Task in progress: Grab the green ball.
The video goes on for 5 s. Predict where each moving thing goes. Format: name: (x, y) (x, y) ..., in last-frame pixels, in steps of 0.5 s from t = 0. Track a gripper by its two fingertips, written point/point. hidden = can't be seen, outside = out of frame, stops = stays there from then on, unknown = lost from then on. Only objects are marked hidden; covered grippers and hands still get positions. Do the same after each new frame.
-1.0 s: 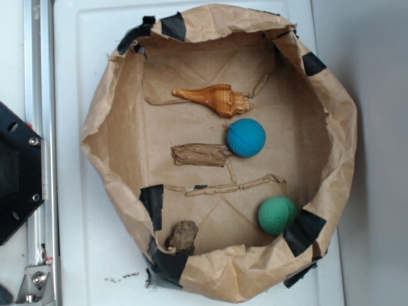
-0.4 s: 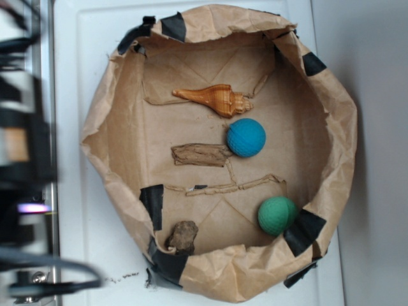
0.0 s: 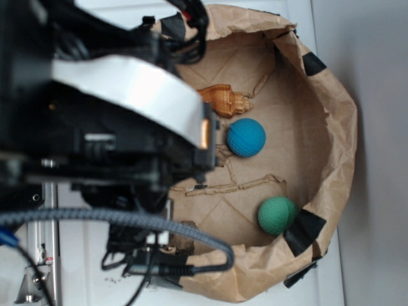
green dimpled ball: (277, 215) (277, 215) (277, 215) (277, 215) (277, 215) (279, 217) (281, 218) (279, 213) (262, 187) (238, 149) (214, 115)
black robot gripper: (143, 150)/(201, 159) (220, 139)/(276, 159) (239, 135)/(292, 160) (222, 150)/(273, 174) (231, 163)/(280, 184) (251, 188)/(296, 205) (263, 200)/(304, 219) (263, 196)/(294, 211) (245, 168)/(275, 182) (223, 131)/(252, 146) (198, 98)/(229, 113)

